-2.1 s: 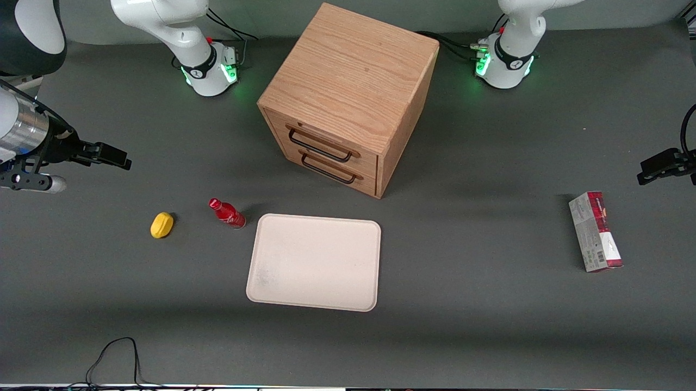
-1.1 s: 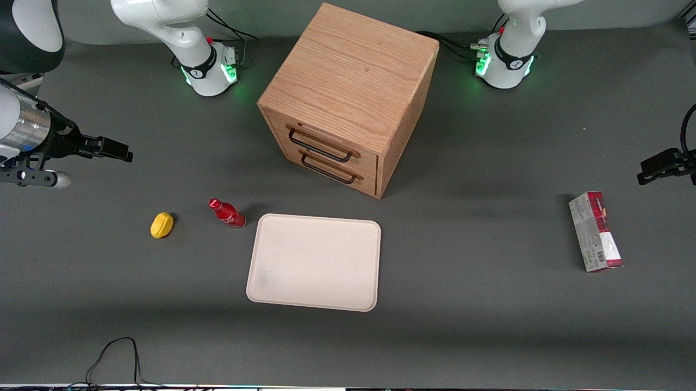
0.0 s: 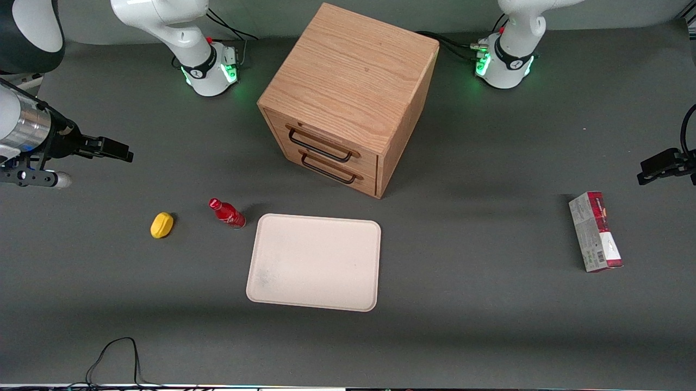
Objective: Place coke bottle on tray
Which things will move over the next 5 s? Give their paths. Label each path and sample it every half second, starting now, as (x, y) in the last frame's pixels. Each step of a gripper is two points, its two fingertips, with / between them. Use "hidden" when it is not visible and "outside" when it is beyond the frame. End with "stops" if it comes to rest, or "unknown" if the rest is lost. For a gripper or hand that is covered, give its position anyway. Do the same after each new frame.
gripper: (95, 155)/(131, 158) (111, 154)/(147, 159) (161, 156)/(199, 163) (165, 156)/(202, 163) (185, 178)/(219, 185) (201, 190)/(233, 196) (203, 194)/(234, 199) (203, 198)/(234, 203) (206, 201)/(234, 205) (216, 204)/(226, 206) (216, 204)/(226, 206)

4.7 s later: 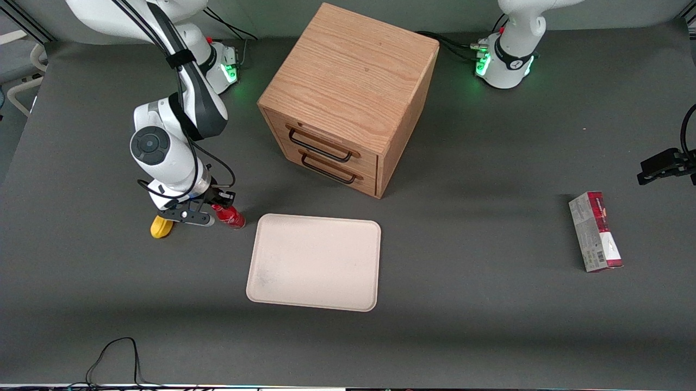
red coke bottle: (228, 214) (218, 209) (197, 194) (180, 185) (170, 183) (200, 225) (231, 260) (244, 274) (251, 277) stops
gripper: (216, 204)/(226, 206) (212, 202)/(222, 204) (181, 186)/(192, 189) (152, 162)/(165, 166) (144, 166)/(157, 170) (180, 222)/(192, 225) (212, 253)/(223, 257) (228, 267)/(239, 271) (236, 269)/(246, 273) stops

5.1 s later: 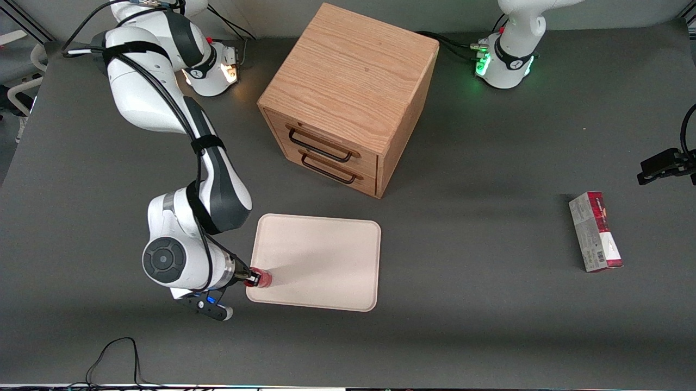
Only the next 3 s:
gripper: (242, 271)/(252, 275) (238, 269)/(257, 277) (232, 267)/(262, 279) (232, 267)/(262, 280) (200, 245)/(234, 255) (134, 193)/(168, 198) (102, 139)/(137, 143)

